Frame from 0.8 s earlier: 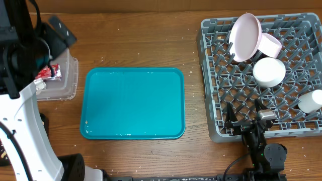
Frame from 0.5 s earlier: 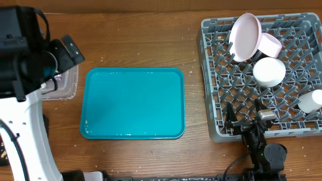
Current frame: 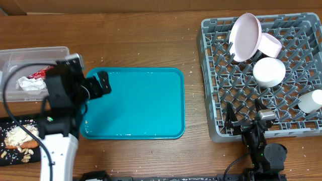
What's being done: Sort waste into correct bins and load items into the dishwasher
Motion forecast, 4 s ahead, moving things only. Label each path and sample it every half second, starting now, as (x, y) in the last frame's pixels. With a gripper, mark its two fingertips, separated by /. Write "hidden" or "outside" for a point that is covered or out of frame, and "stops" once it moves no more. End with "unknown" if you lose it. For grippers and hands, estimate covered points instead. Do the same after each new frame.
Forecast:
robot's left gripper: (82, 81)/(107, 74) (95, 99)/(118, 97) (94, 106)/(117, 105) (89, 106)/(114, 105) (85, 107)/(110, 105) stops

